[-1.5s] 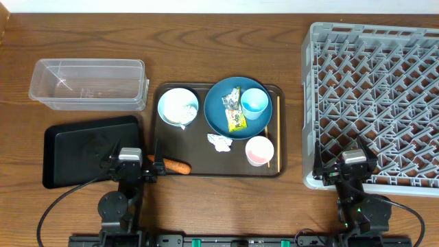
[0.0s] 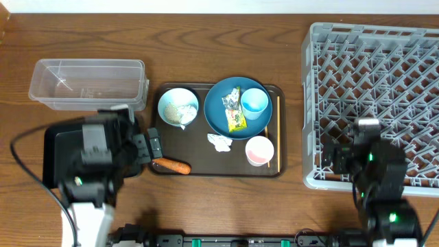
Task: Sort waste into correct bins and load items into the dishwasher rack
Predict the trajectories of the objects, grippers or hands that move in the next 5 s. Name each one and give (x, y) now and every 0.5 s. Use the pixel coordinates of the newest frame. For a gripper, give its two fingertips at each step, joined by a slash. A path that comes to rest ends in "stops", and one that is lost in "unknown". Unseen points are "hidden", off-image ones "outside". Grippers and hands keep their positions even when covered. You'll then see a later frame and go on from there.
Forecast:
crumpled white tissue: (187, 115) (187, 115) (187, 115) (187, 115) (185, 117) hidden hidden (130, 89) stops
robot's left gripper: (123, 141)/(158, 135) (124, 125)/(160, 119) (157, 105)/(188, 100) (178, 115)/(196, 114) (185, 117)/(190, 116) (169, 101)/(169, 101) (113, 75)/(117, 73) (126, 88)/(139, 82) (199, 133)/(212, 130) (210, 146)/(228, 145) (213, 148)/(231, 148)
robot's right gripper: (325, 137)/(365, 135) (322, 124)/(360, 121) (322, 125)/(360, 121) (321, 126)/(360, 122) (321, 126)/(360, 122) (321, 127)/(360, 123) (321, 127)/(360, 124) (321, 127)/(360, 124) (321, 127)/(360, 124) (321, 129)/(360, 126) (321, 132)/(359, 129)

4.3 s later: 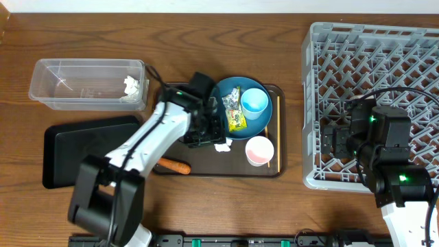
crumpled white tissue: (220, 142) (220, 142) hidden hidden (217, 148) hidden hidden hidden hidden (91, 98) (91, 98)
robot's left gripper: (208, 143)/(226, 141) (213, 148)/(231, 148) (212, 145)/(230, 146) (215, 146)/(228, 146) (218, 149)/(219, 149) (164, 109)/(165, 108) (92, 85)/(100, 79) (114, 72)/(130, 65) (213, 78)/(230, 79) (241, 100)/(256, 103) (247, 105)/(251, 106)

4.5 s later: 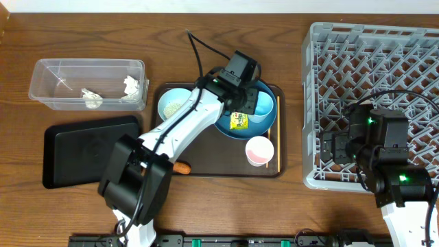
light blue cup: (259, 106) (250, 101) (240, 95) (235, 90) (245, 85) (261, 93) (268, 99) (268, 97) (267, 95) (267, 93) (318, 98)
robot's left gripper: (241, 100)/(256, 103) (247, 105)/(251, 106) (245, 111)/(246, 111) (213, 81)/(214, 81) (231, 86)/(232, 86) (245, 97)/(246, 96) (252, 102)/(252, 102) (253, 102)/(253, 102) (252, 102)/(252, 102) (248, 101)/(250, 101) (201, 99)/(203, 98)
robot's right gripper: (320, 135)/(358, 132) (320, 135)/(358, 132) (320, 135)/(358, 132) (324, 111)/(363, 109) (273, 107)/(288, 83) (273, 120)/(276, 90) (274, 113)/(277, 82) (272, 114)/(275, 85) (273, 111)/(273, 92) (273, 105)/(274, 90) (284, 80)/(296, 74)

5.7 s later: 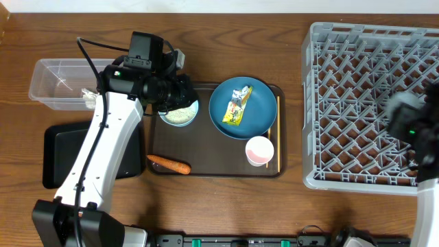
light blue cup: (403, 108) hidden hidden (438, 149) (438, 155) (436, 151) hidden hidden hidden hidden hidden
pink cup: (259, 151) (259, 151) (259, 151) (259, 151) (259, 151) (259, 151) (259, 151) (259, 151) (256, 153) (242, 126) (231, 66)
robot's left gripper: (193, 97)/(196, 97) (193, 101)/(195, 100) (193, 102)/(195, 101) (193, 102)/(195, 102) (193, 102)/(195, 102) (190, 103)/(198, 101) (192, 105)/(204, 103) (228, 135)/(241, 138) (247, 157)/(248, 157) (231, 136)/(232, 136) (211, 64)/(211, 64)
robot's right gripper: (403, 114)/(427, 124) outside outside outside outside outside (408, 101)/(436, 123) (334, 99)/(368, 103) (329, 102)/(363, 104) (323, 100)/(357, 100) (282, 98)/(291, 71)

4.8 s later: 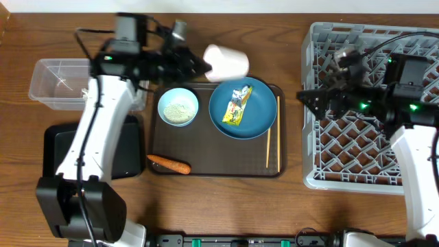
pink cup: (226, 64) (242, 70) (258, 76) (268, 80) (268, 76) (286, 62) (324, 42) hidden hidden hidden (431, 120)
robot's left gripper: (210, 66)/(210, 65) (235, 76)/(236, 76) (252, 87)/(252, 87) (252, 87)/(252, 86) (252, 84)/(252, 83) (237, 86)/(239, 85) (191, 103)/(194, 102) (185, 102)/(188, 101) stops
robot's right gripper: (294, 95)/(312, 78) (263, 105)/(267, 71) (261, 101)/(264, 71) (262, 102)/(263, 70) (262, 99)/(263, 74) (272, 79)/(278, 60) (333, 51)/(348, 50) (415, 61)/outside outside outside (430, 103)/outside

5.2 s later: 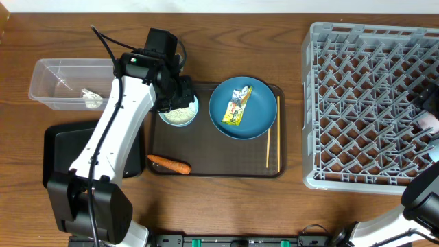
yellow snack wrapper: (237, 106) (237, 106) (237, 106) (237, 106) (237, 106) (237, 106) (213, 103) (126, 87) (109, 87) (110, 90) (110, 91)
robot's left gripper: (185, 102)/(188, 101) (178, 105)/(191, 103) (164, 105)/(179, 101) (180, 77)/(201, 77) (224, 80)/(244, 85) (245, 96)/(256, 99) (226, 71)/(226, 72) (115, 48)/(116, 48) (83, 71)/(93, 65) (82, 73)/(98, 64) (83, 74)/(98, 65)
robot's right gripper: (429, 101)/outside (412, 66)/outside (295, 70)/(327, 65) (285, 77)/(320, 77) (332, 80)/(368, 90) (337, 84)/(373, 94) (330, 70)/(364, 76) (267, 70)/(297, 65) (254, 92)/(279, 89) (262, 103)/(280, 101) (269, 105)/(276, 104)

